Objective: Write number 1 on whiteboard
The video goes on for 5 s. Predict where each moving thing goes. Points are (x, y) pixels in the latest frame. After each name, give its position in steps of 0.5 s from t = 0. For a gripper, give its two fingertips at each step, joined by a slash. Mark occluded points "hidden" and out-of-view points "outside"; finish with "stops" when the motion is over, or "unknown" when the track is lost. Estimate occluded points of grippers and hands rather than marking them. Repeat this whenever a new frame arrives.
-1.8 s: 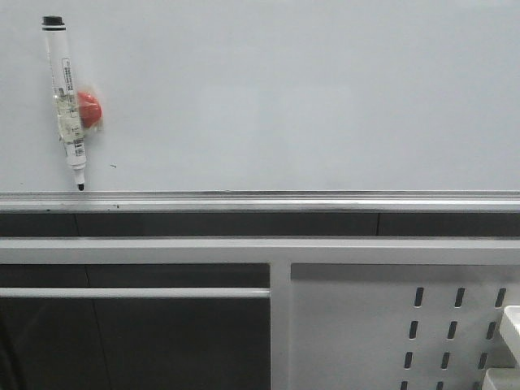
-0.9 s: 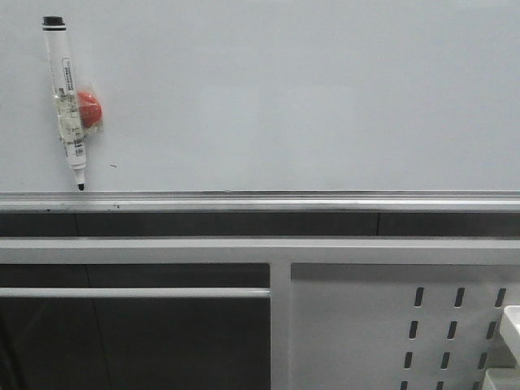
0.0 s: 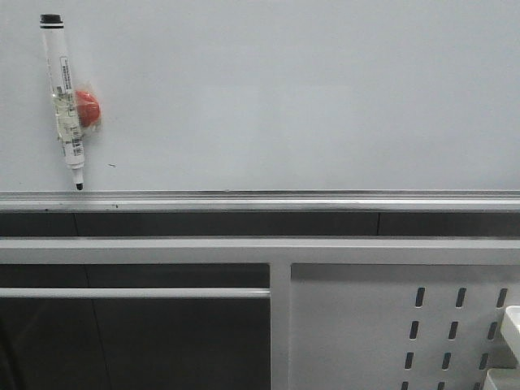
white marker with red magnet: (70, 102) (70, 102) (70, 102) (70, 102) (70, 102) (70, 102) (77, 105) (172, 93) (223, 89) (219, 100) (214, 111)
left gripper: outside outside outside (67, 122)/(20, 114) (97, 133)/(54, 105) (118, 125)/(79, 104) (120, 121)/(87, 113) (182, 149)/(160, 129) (205, 164)/(189, 127) (195, 173)/(182, 130) (185, 182)/(175, 132)

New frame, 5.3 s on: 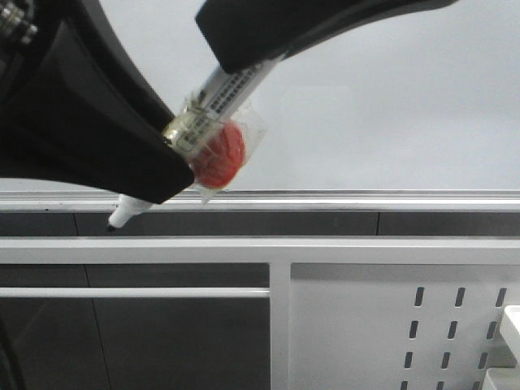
white marker with red magnet: (211, 117) (191, 113) (160, 24) (213, 1) (288, 1) (363, 0) (372, 1) (367, 2) (355, 66) (333, 117) (233, 28)
left gripper: (179, 187)/(171, 134) (194, 157)/(181, 80) outside outside outside outside outside outside outside outside outside
right gripper: (214, 47)/(248, 49) (204, 34)/(239, 37) outside outside outside outside outside (460, 7)/(429, 0) (416, 73)/(387, 54) (370, 143)/(343, 110) outside

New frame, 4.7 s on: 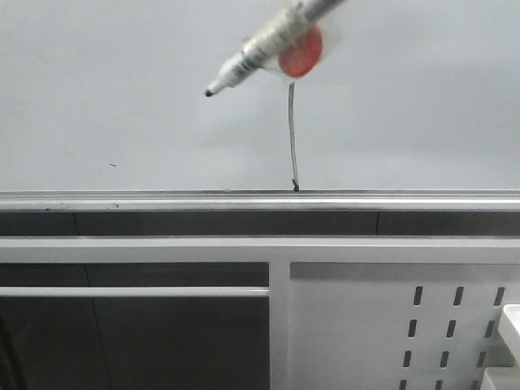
white marker with red magnet: (289, 35) (196, 23) (103, 11) (47, 3) hidden hidden hidden hidden (79, 4) (175, 7) (199, 7)
left gripper: outside outside outside outside outside outside outside outside outside (232, 3)/(193, 32) (250, 0)/(214, 32)

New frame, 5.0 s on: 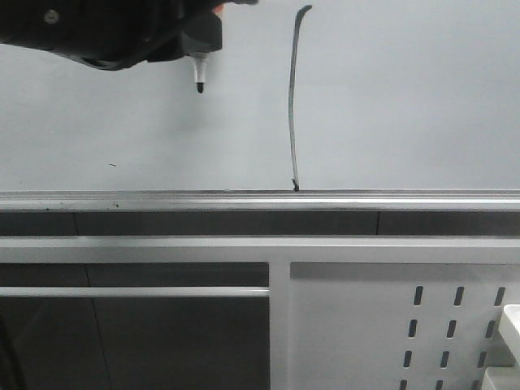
white marker with red magnet: (199, 7) (218, 15) (227, 24) (227, 24) (228, 27) (229, 29) (229, 31) (229, 31) (229, 31) (235, 31) (235, 31)
left gripper: (250, 0)/(214, 32) (275, 13)/(235, 48) (283, 18)/(247, 62) (282, 18)/(247, 63) outside outside outside outside outside outside outside

